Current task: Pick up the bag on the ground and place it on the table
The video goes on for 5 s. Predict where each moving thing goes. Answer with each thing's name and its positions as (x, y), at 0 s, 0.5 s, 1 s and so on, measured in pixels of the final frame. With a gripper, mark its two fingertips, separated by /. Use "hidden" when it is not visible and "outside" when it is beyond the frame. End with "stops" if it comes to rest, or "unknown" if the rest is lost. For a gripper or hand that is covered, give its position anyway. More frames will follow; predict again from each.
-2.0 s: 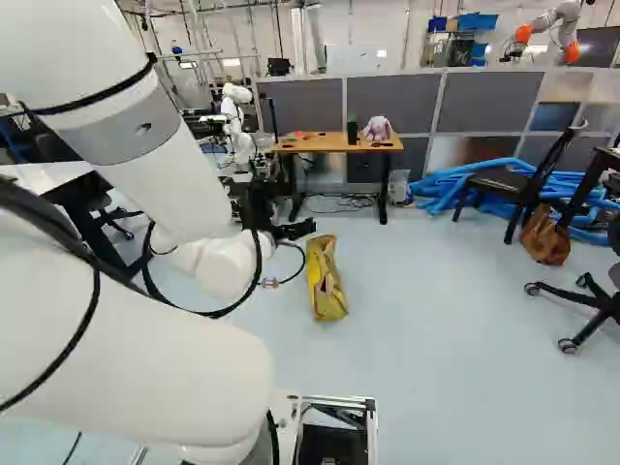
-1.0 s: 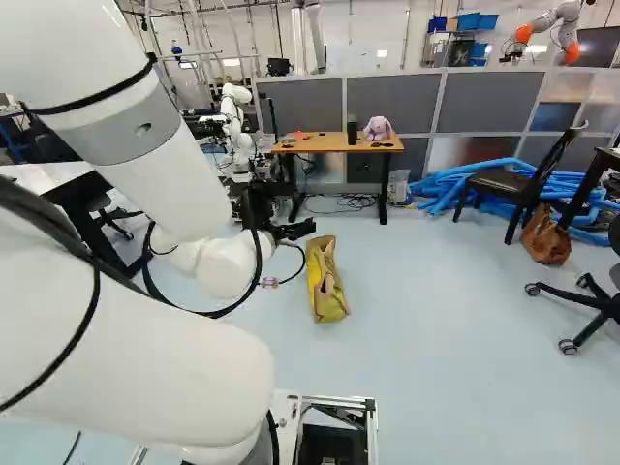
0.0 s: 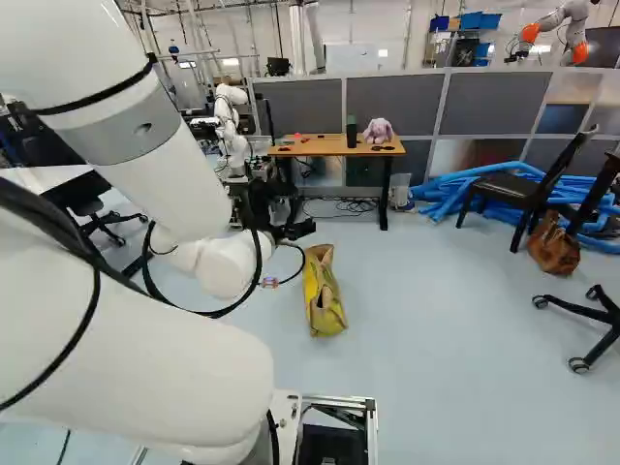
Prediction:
yellow and tan tote bag: (323, 291) (318, 300) (314, 320) (312, 331) stops
black two-finger gripper: (269, 223)/(314, 226) (269, 223)/(314, 226) (269, 223)/(314, 226) (269, 223)/(315, 225) (270, 221)/(315, 224) (272, 222)/(316, 226) (273, 226)/(318, 231) (274, 231)/(319, 235) (274, 242)/(318, 246) (275, 257)/(317, 259) (276, 267)/(318, 268)

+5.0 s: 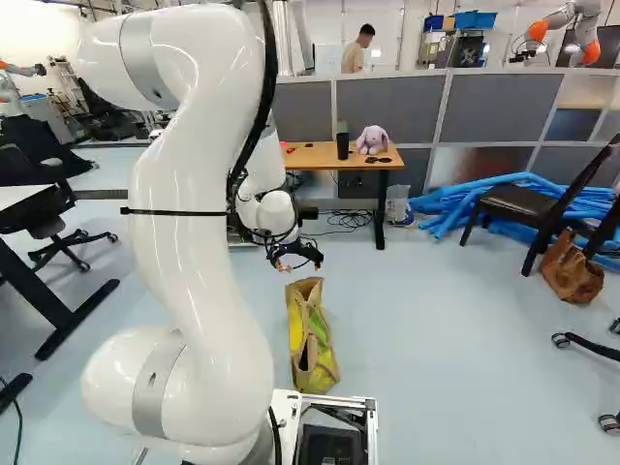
black two-finger gripper: (276, 267)/(318, 268) (277, 274)/(319, 274) (279, 283)/(320, 277) (280, 290)/(321, 283) (281, 296)/(321, 290) (282, 302)/(321, 296) (283, 307)/(322, 301) (285, 312)/(322, 306) (286, 317)/(323, 311) (288, 322)/(323, 316) (290, 326)/(321, 320)

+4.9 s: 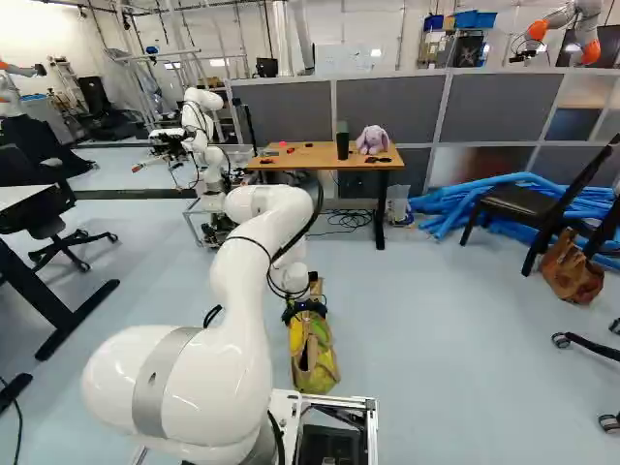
yellow and tan tote bag: (312, 336) (312, 337) (312, 337) (312, 336) (311, 332) (310, 328) (310, 321) (309, 313) (309, 307) (308, 302) (308, 295)
black two-finger gripper: (289, 325)/(323, 320) (295, 328)/(317, 323) (301, 330)/(311, 327) (303, 328)/(309, 327) (303, 323)/(309, 322) (302, 317)/(308, 316) (301, 310)/(307, 309) (301, 303)/(306, 302) (300, 296)/(305, 295) (299, 288)/(305, 287) (298, 280)/(304, 279)

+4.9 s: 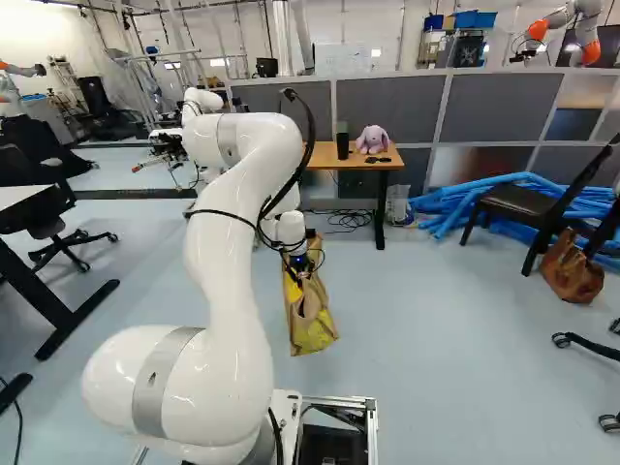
yellow and tan tote bag: (308, 296) (307, 288) (306, 280) (306, 273) (305, 265) (304, 259) (303, 253) (302, 246) (301, 240) (301, 231) (300, 222)
black two-finger gripper: (298, 282)/(304, 281) (298, 273)/(304, 272) (297, 264)/(303, 263) (296, 255)/(302, 254) (295, 246)/(301, 245) (294, 238)/(300, 237) (293, 230)/(299, 229) (292, 222)/(298, 221) (291, 213)/(297, 212) (289, 203)/(295, 202) (287, 193)/(293, 192)

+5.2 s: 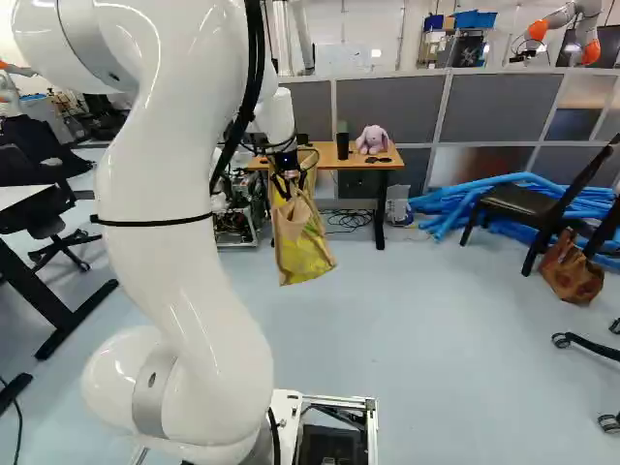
yellow and tan tote bag: (299, 219) (297, 211) (295, 204) (294, 197) (292, 188) (290, 181) (289, 175) stops
black two-finger gripper: (287, 189)/(293, 188) (285, 179)/(291, 178) (283, 170)/(289, 169) (281, 158)/(287, 157) (279, 146)/(285, 145) (277, 137)/(283, 136) (276, 129)/(282, 128) stops

